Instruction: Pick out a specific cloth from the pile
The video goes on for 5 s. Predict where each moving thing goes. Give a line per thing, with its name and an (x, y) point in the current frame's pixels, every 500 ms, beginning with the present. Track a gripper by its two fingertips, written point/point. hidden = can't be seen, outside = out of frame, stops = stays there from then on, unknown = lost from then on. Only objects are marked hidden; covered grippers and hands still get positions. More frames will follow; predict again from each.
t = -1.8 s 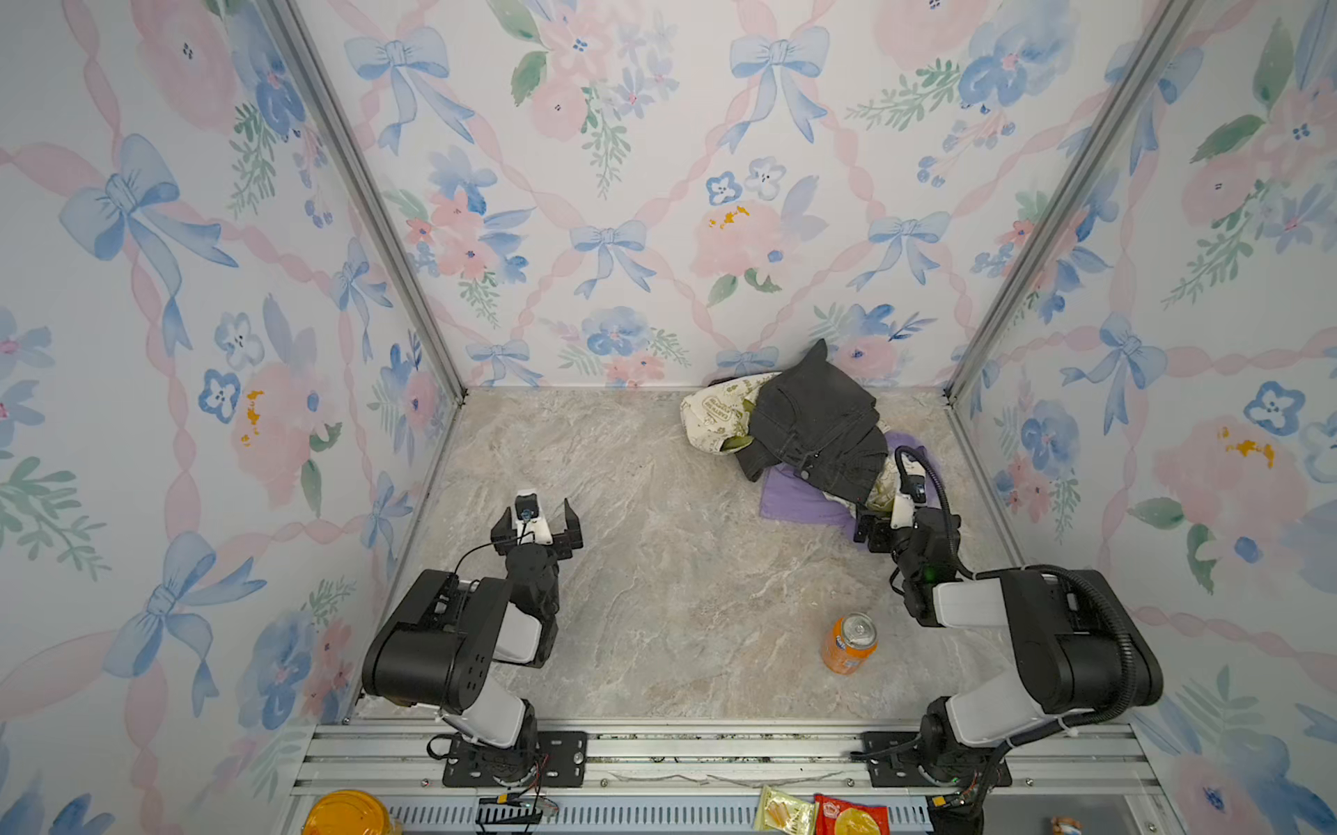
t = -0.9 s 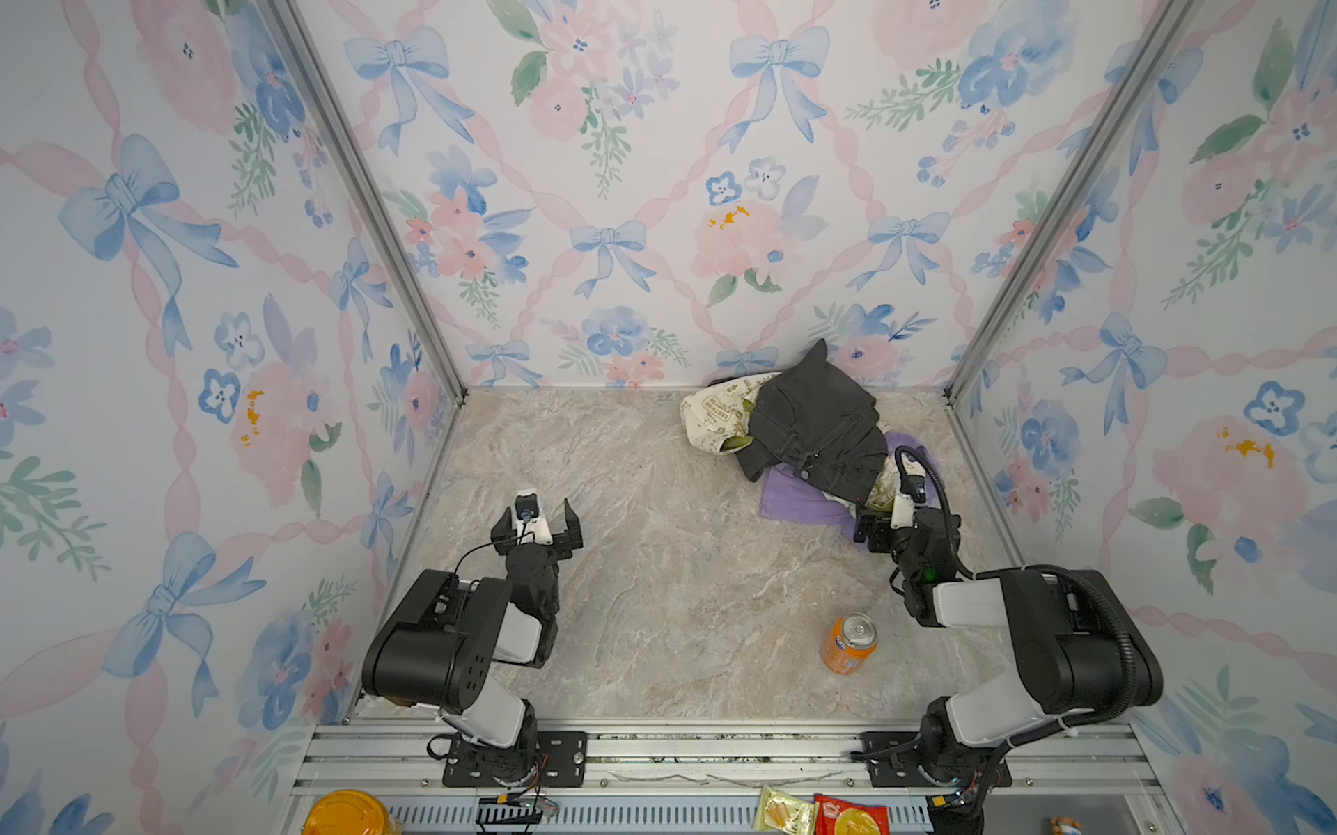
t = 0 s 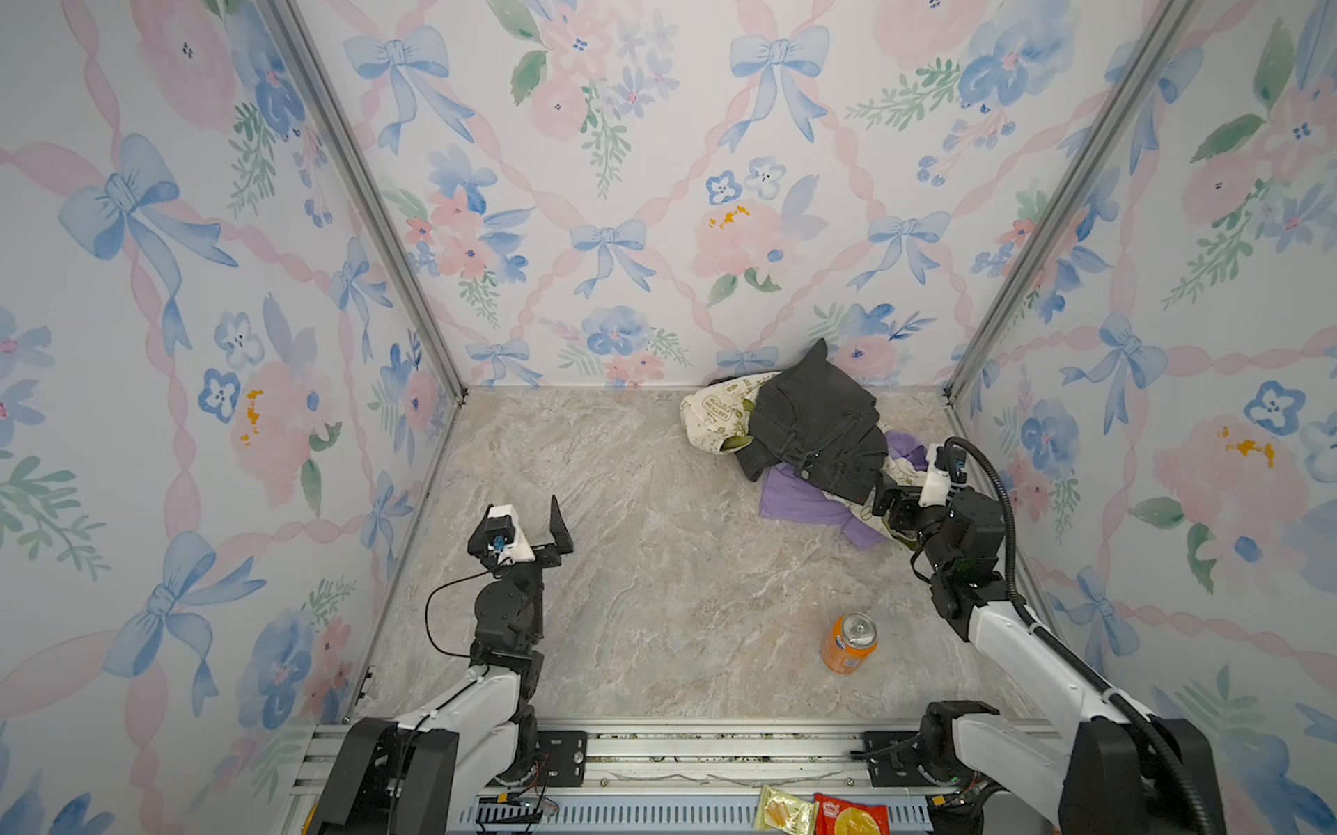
purple cloth: (846, 488) (846, 488) (846, 488) (846, 488) (846, 488) (846, 488) (856, 488) (900, 487) (930, 466) (815, 516) (807, 531)
cream patterned cloth: (808, 455) (808, 455) (808, 455) (808, 455) (808, 455) (808, 455) (806, 447) (800, 436) (783, 428) stops
robot's left gripper: (495, 506)/(555, 499) (521, 504)/(578, 502) (550, 495)/(603, 500) stops
robot's right gripper: (877, 473)/(932, 475) (906, 490)/(953, 512) (958, 485)/(974, 514) (949, 508)/(957, 532) (932, 513)/(938, 530) (927, 517)/(928, 518) (947, 473)/(947, 474) (961, 421)/(962, 422) (916, 343)/(917, 344) (735, 415)/(736, 415) (719, 470)/(752, 448)

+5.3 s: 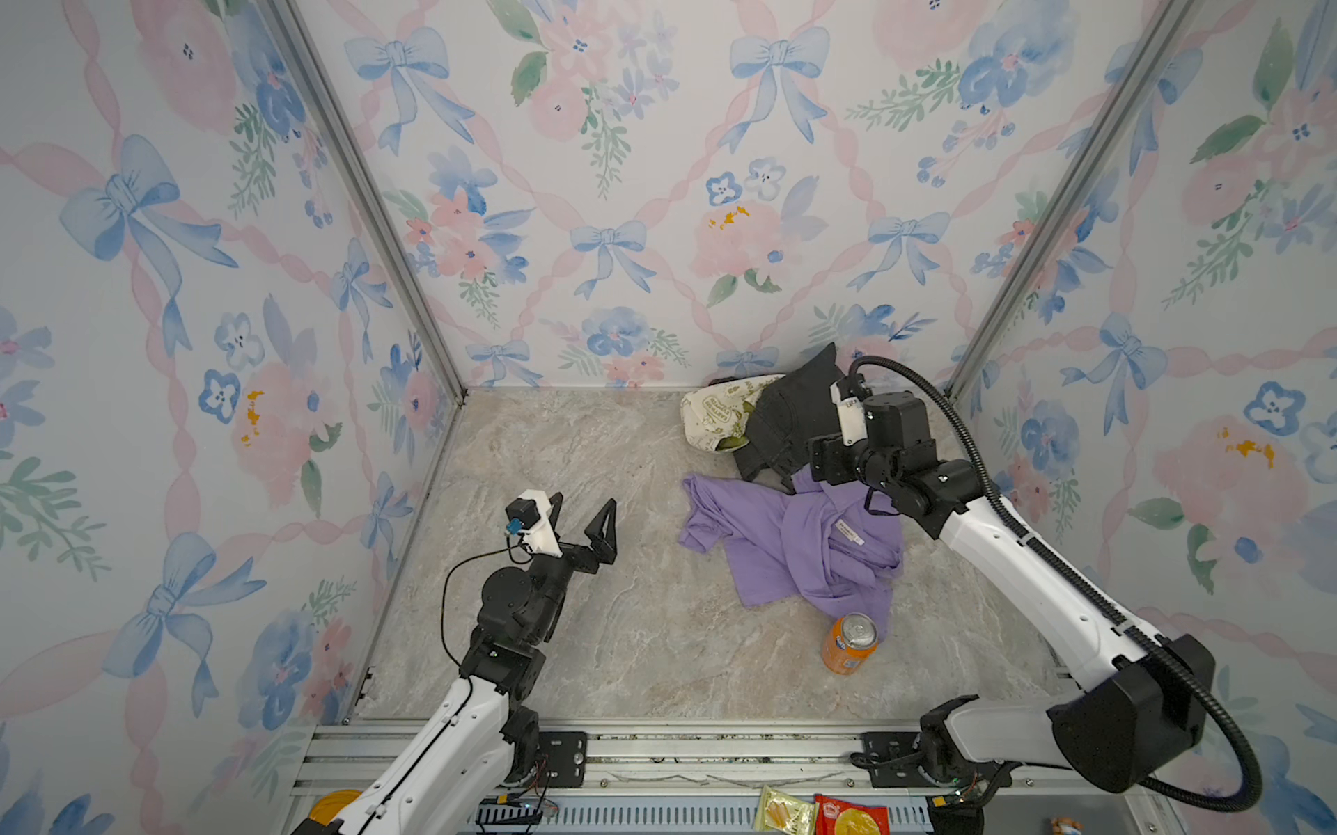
purple cloth: (802, 541) (802, 541) (802, 539) (778, 546) (756, 552) (733, 557) (697, 549) (659, 525) (613, 499) (581, 470) (567, 459)
robot's left gripper: (562, 495)/(613, 501) (579, 494)/(628, 505) (609, 495)/(656, 515) (654, 500)/(695, 530) (685, 491)/(715, 508) (699, 495)/(701, 496) (671, 479)/(673, 480) (626, 451)/(628, 451) (572, 423)/(574, 423) (536, 395)/(538, 395) (508, 352)/(510, 351)
robot's right gripper: (806, 446)/(852, 435) (838, 485)/(867, 487) (846, 473)/(848, 473) (762, 441)/(764, 440) (704, 477)/(706, 476) (705, 475)/(715, 469) (726, 485)/(769, 459) (751, 498)/(799, 472) stops

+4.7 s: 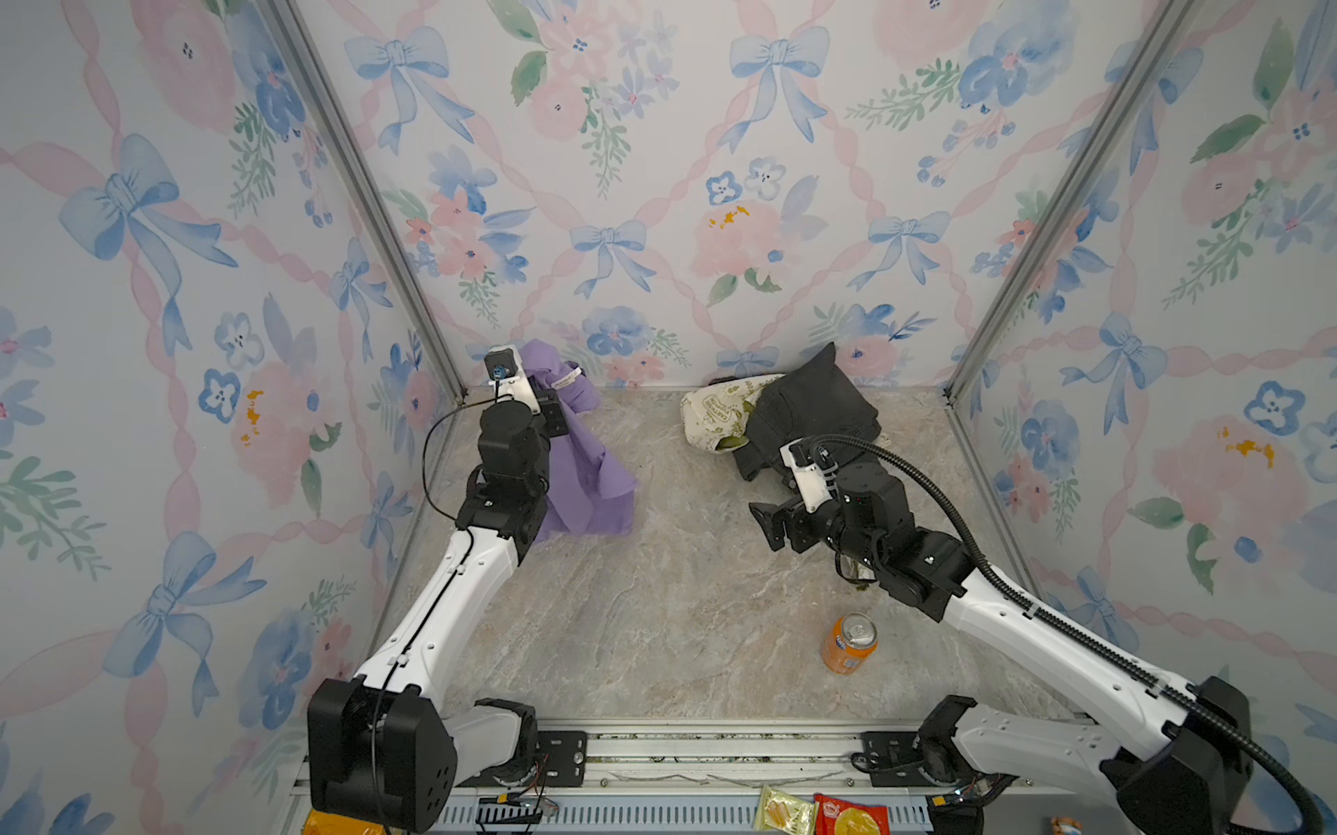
robot's left gripper: (526, 377)/(528, 376) (509, 325)/(512, 324) (530, 400)/(532, 399) (545, 509)/(570, 498) (529, 430)/(579, 413) (555, 459)/(596, 441) (565, 512)/(605, 495) (530, 465)/(582, 454) (505, 516)/(561, 505) (495, 517)/(552, 505) (514, 513)/(568, 507)
robot's right gripper: (752, 505)/(799, 479) (754, 504)/(801, 478) (758, 504)/(806, 478) (758, 509)/(805, 483) (763, 514)/(810, 488) (771, 514)/(818, 487) (771, 514)/(818, 488) (797, 508)/(849, 486) (890, 502)/(948, 510) (870, 508)/(922, 513) (854, 505)/(904, 504)

